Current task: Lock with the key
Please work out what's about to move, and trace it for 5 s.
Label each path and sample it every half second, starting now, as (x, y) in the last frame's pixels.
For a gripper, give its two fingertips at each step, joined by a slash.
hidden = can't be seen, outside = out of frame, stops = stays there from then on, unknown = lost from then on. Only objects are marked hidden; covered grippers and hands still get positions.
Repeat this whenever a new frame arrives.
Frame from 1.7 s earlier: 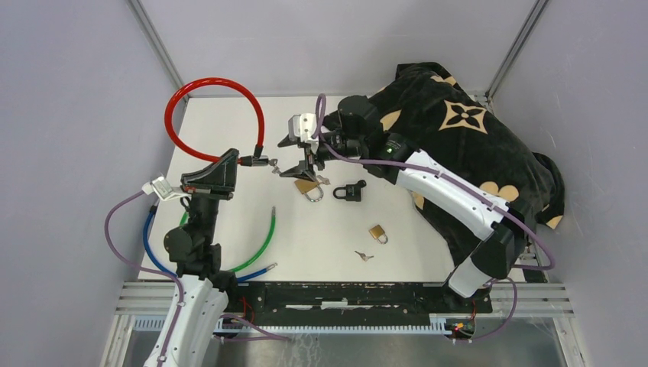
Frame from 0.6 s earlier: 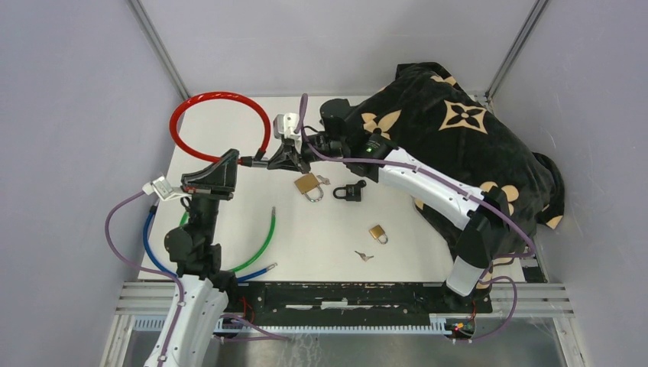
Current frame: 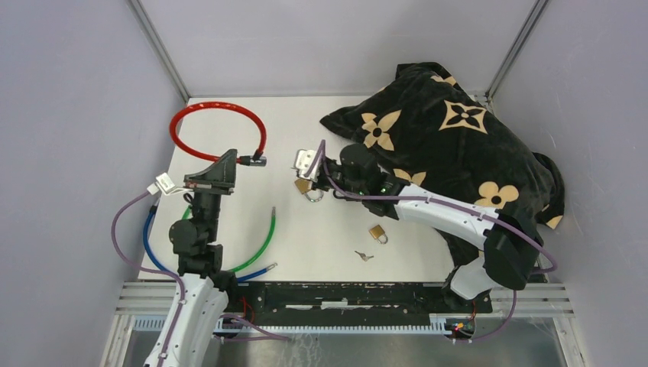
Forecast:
red cable lock: (219, 134) (262, 155) (277, 166) (277, 173) (276, 179) stops
green cable lock: (227, 239) (227, 239) (227, 239) (227, 239) (227, 239) (227, 239) (228, 237) (229, 233) (229, 229) (239, 214) (250, 206)
silver keys for green lock: hidden (209, 185) hidden hidden hidden hidden hidden (209, 185) (225, 180) (278, 185) (310, 194)
robot's left gripper: (232, 148)/(233, 148) (238, 153)/(240, 153) (248, 155)/(249, 155) (251, 157)/(251, 159) (250, 169)/(257, 197) (227, 183)/(248, 202) (157, 227)/(187, 225) (177, 251)/(194, 248) (186, 248)/(186, 248) (192, 186)/(192, 186) (237, 169)/(237, 169)
robot's right gripper: (299, 168)/(299, 168) (339, 164)/(339, 164) (359, 170)/(359, 170) (349, 179)/(349, 179) (303, 166)/(303, 166) (273, 179)/(278, 175) (283, 177)/(293, 162) (301, 194)/(310, 177) (311, 189)/(321, 171) (317, 183)/(324, 160) (297, 191)/(300, 170)

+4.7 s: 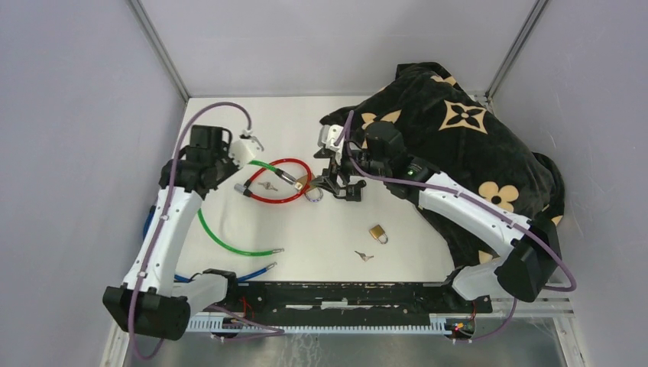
green cable lock: (245, 206) (254, 207) (263, 207) (283, 193) (311, 167) (327, 150) (328, 156) (324, 161) (354, 128) (325, 180) (316, 192)
silver keys for green lock: (307, 190) (313, 197) (319, 204) (338, 198) (368, 182) (384, 168) (385, 174) (384, 173) (394, 177) (364, 211) (348, 216)
robot's left gripper: (215, 171)/(215, 171) (239, 168)/(239, 168) (240, 166)/(241, 169) (247, 172)/(271, 194) (262, 181)/(287, 198) (285, 192)/(303, 210) (297, 192)/(307, 206) (295, 183)/(309, 201) (271, 178)/(292, 194) (311, 157)/(326, 163) (305, 164)/(322, 160)
robot's right gripper: (310, 182)/(315, 157) (290, 193)/(294, 177) (283, 181)/(283, 181) (323, 179)/(323, 179) (362, 155)/(362, 154) (378, 136)/(378, 135) (378, 139)/(378, 138) (377, 139)/(377, 137) (382, 129)/(383, 129) (338, 175)/(339, 174) (330, 179)/(331, 179)

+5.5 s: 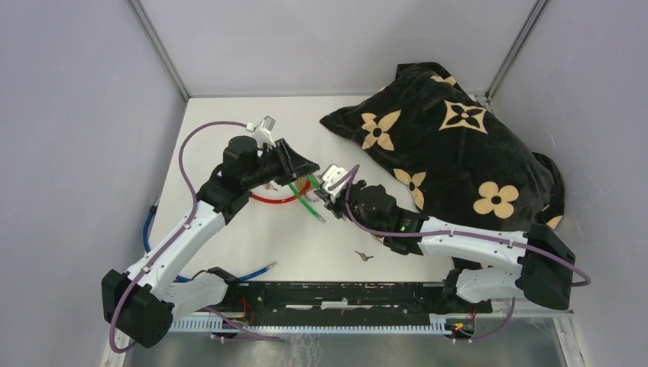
green cable lock: (313, 188) (294, 174) (302, 167) (303, 173) (308, 173) (315, 169) (322, 169) (320, 165) (291, 164) (242, 167) (223, 171)
silver keys for green lock: (339, 215) (293, 225) (301, 220) hidden hidden (339, 204) (326, 210) (320, 201) (311, 190) (297, 179) (291, 174)
robot's left gripper: (313, 167)/(317, 165) (310, 192)/(311, 193) (303, 210)/(304, 212) (302, 218)/(302, 221) (300, 222)/(300, 225) (295, 202)/(297, 206) (297, 193)/(303, 198) (293, 187)/(304, 196) (296, 185)/(297, 186) (251, 175)/(252, 177) (247, 178)/(248, 180)
robot's right gripper: (317, 188)/(317, 187) (345, 187)/(360, 160) (337, 181)/(354, 154) (322, 159)/(338, 136) (319, 145)/(324, 140) (342, 136)/(342, 135) (361, 151)/(362, 150) (360, 152)/(361, 151) (338, 151)/(339, 150) (263, 137)/(263, 135) (254, 145)/(255, 143)

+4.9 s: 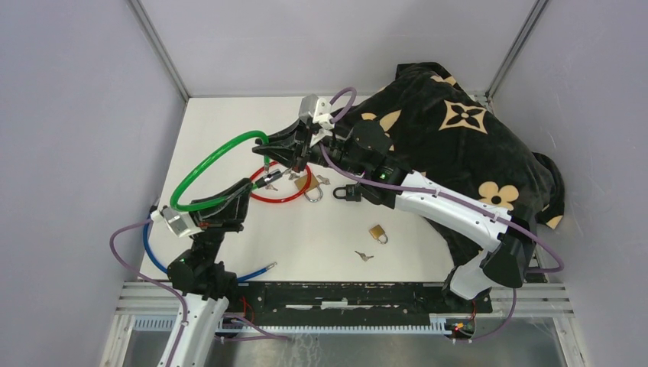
green cable lock: (223, 171) (221, 171) (220, 172) (220, 173) (230, 183) (244, 186) (249, 194) (252, 199) (253, 200) (253, 202) (256, 212)
silver keys for green lock: (292, 174) (285, 173) (285, 173) (284, 174) (272, 159) (275, 160) (280, 165) (284, 169) (286, 170) (287, 171) (292, 176)
robot's left gripper: (247, 178)/(248, 180) (244, 176)/(246, 178) (243, 175)/(244, 177) (243, 175)/(244, 177) (236, 169)/(238, 170) (237, 168)/(239, 169) (242, 171)/(244, 173) (246, 174)/(248, 176) (247, 174)/(249, 176) (247, 175)/(249, 176) (250, 179)/(251, 181)
robot's right gripper: (255, 145)/(255, 143) (251, 148)/(252, 147) (252, 150)/(253, 148) (252, 151)/(252, 149) (267, 158)/(267, 155) (292, 209)/(292, 178) (343, 201)/(347, 164) (332, 165)/(337, 137) (290, 181)/(286, 158) (284, 169)/(284, 167) (289, 175)/(289, 175)

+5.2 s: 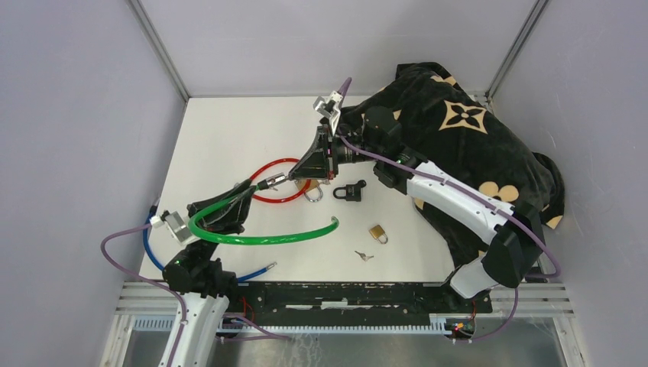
robot's right gripper: (289, 174)/(289, 174) (303, 144)/(306, 134) (317, 149)/(320, 140) (303, 162)/(301, 162) (294, 176)/(290, 176) (300, 165)/(297, 166) (296, 175)/(294, 176) (290, 175)/(290, 175) (285, 173)/(285, 173) (287, 180)/(287, 180) (289, 188)/(287, 182)

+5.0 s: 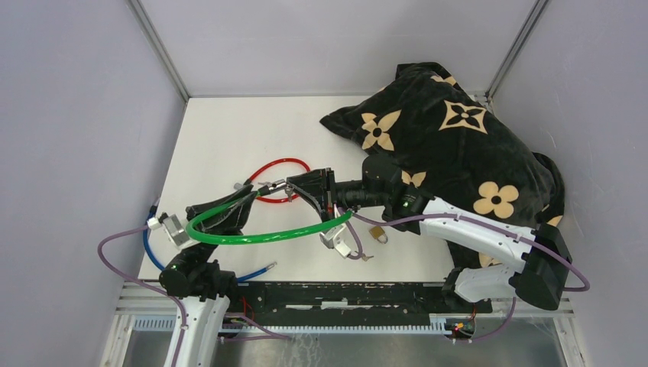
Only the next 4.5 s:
green cable lock: (260, 217) (260, 219) (259, 223) (258, 226) (252, 219) (241, 206) (241, 204) (238, 194) (224, 181) (208, 168)
silver keys for green lock: (291, 189) (293, 185) (293, 183) (292, 183) (288, 179) (282, 173) (284, 174) (283, 174) (280, 172) (278, 170)
robot's left gripper: (251, 185)/(253, 188) (251, 185)/(253, 187) (251, 185)/(253, 188) (251, 186)/(253, 188) (245, 183)/(247, 185) (240, 178)/(242, 180) stops
robot's right gripper: (289, 187)/(287, 182) (299, 191)/(293, 170) (315, 175)/(310, 153) (339, 174)/(328, 152) (373, 173)/(384, 145) (360, 187)/(367, 149) (331, 211)/(326, 172) (312, 197)/(312, 196) (266, 160)/(266, 160) (254, 148)/(254, 147)

